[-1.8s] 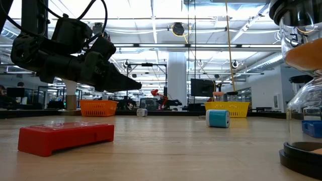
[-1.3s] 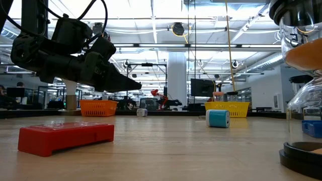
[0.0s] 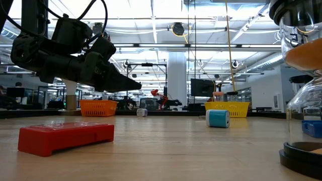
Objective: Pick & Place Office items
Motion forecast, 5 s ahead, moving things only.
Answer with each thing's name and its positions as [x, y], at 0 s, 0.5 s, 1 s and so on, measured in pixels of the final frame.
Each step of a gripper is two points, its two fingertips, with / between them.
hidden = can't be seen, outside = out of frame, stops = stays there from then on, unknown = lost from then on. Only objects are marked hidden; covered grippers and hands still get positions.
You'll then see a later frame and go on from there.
small hourglass with black caps: [301, 99] [301, 99] [301, 99] [301, 99] [301, 99] [301, 99] [287, 99] [257, 92] [229, 87] [231, 92] [231, 102]
robot's left gripper: [140, 86]/[140, 86] [140, 86]/[140, 86] [139, 96]/[139, 95] [139, 95]/[139, 95] [139, 95]/[139, 95] [139, 95]/[139, 95] [139, 95]/[139, 95] [139, 95]/[139, 95] [139, 95]/[139, 95] [138, 98]/[138, 98] [138, 98]/[138, 98]
robot's right gripper: outside outside outside outside outside [289, 89]/[295, 87] [279, 92]/[283, 91] [234, 79]/[240, 79] [226, 78]/[232, 78] [227, 87]/[233, 86] [227, 92]/[233, 91]

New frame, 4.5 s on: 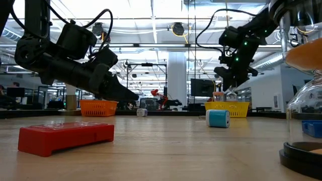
small hourglass with black caps: [231, 92] [231, 102] stops
red rectangular eraser: [66, 138] [66, 138] [66, 138] [66, 138] [66, 138] [66, 138] [66, 138] [66, 138] [68, 137] [73, 119] [84, 76]
robot's left gripper: [138, 98]/[138, 98] [138, 98]/[138, 98] [138, 98]/[138, 98] [138, 98]/[138, 98] [145, 85]/[145, 84] [130, 86]/[130, 86] [109, 61]/[109, 60] [92, 76]/[91, 74] [76, 107]/[72, 104] [68, 128]/[65, 138] [74, 83]/[73, 89]
robot's right gripper: [227, 87]/[233, 86] [227, 92]/[233, 91] [224, 91]/[233, 90] [228, 73]/[233, 73] [220, 76]/[221, 76] [219, 65]/[220, 66] [221, 61]/[222, 61] stops

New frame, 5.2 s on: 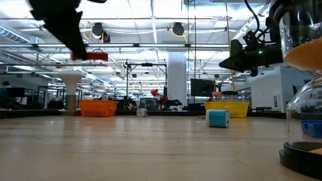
red rectangular eraser: [90, 56] [77, 73] [102, 84] hidden hidden hidden hidden hidden hidden hidden hidden
robot's left gripper: [81, 58]/[82, 61] [74, 73]/[78, 75] [99, 86]/[104, 86] [101, 100]/[105, 100] [104, 106]/[108, 107] [103, 106]/[110, 107] [109, 88]/[113, 89] [99, 89]/[99, 89] [130, 78]/[129, 77] [139, 92]/[139, 91] [143, 93]/[143, 93]
robot's right gripper: [221, 63]/[222, 63] [221, 63]/[222, 63] [221, 63]/[222, 63] [221, 63]/[222, 63] [221, 63]/[222, 63] [221, 63]/[222, 63] [221, 63]/[222, 63] [221, 63]/[222, 63] [221, 63]/[222, 63] [221, 63]/[222, 63] [221, 54]/[222, 55]

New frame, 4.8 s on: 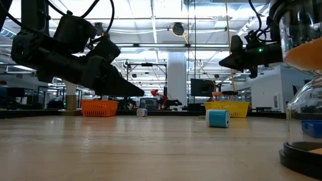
teal and white USB charger: [218, 119] [218, 119] [218, 119] [218, 119] [218, 119] [218, 119] [218, 119] [219, 119] [206, 113] [180, 102] [168, 102]
robot's left gripper: [143, 93]/[143, 93] [143, 94]/[142, 93] [142, 97]/[141, 97] [140, 100]/[140, 100] [140, 101]/[140, 101] [140, 101]/[140, 101] [140, 102]/[139, 101] [140, 102]/[139, 101] [139, 103]/[139, 102] stops
robot's right gripper: [221, 61]/[222, 62] [215, 64]/[215, 64] [219, 80]/[219, 81] [219, 86]/[223, 91] [213, 95]/[220, 101] [213, 108]/[219, 111] [214, 107]/[219, 111] [217, 116]/[222, 118] [215, 114]/[217, 116] [175, 106]/[178, 105] [168, 93]/[171, 94]

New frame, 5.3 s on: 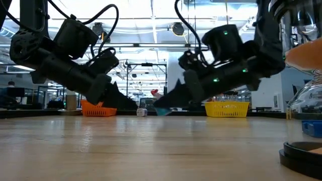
teal and white USB charger: [162, 107] [148, 114] [152, 114] [155, 115] [155, 115] [155, 115] [155, 115] [169, 96] [183, 78] [213, 55] hidden
robot's left gripper: [136, 107]/[137, 107] [135, 109]/[136, 109] [137, 108]/[137, 108] [137, 102]/[137, 102] [121, 92]/[121, 92] [119, 97]/[119, 97] stops
robot's right gripper: [164, 103]/[166, 104] [153, 110]/[155, 111] [153, 112]/[157, 113] [163, 96]/[168, 98] [175, 86]/[177, 87] [168, 88]/[170, 90] [161, 105]/[165, 105] [164, 111]/[166, 111] [165, 108]/[167, 109] [214, 52]/[216, 57] [301, 23]/[302, 31]

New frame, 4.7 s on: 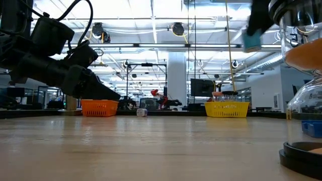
robot's left gripper: [120, 97]/[120, 96] [120, 96]/[120, 96] [120, 97]/[120, 96] [120, 97]/[120, 96] [120, 97]/[120, 96] [120, 97]/[120, 96] [120, 97]/[120, 97] [120, 97]/[120, 97] [121, 93]/[121, 93] [136, 88]/[136, 87] [134, 89]/[134, 88]
robot's right gripper: [247, 37]/[248, 43] outside outside outside outside outside outside outside outside [244, 59]/[244, 59] [202, 68]/[203, 68]

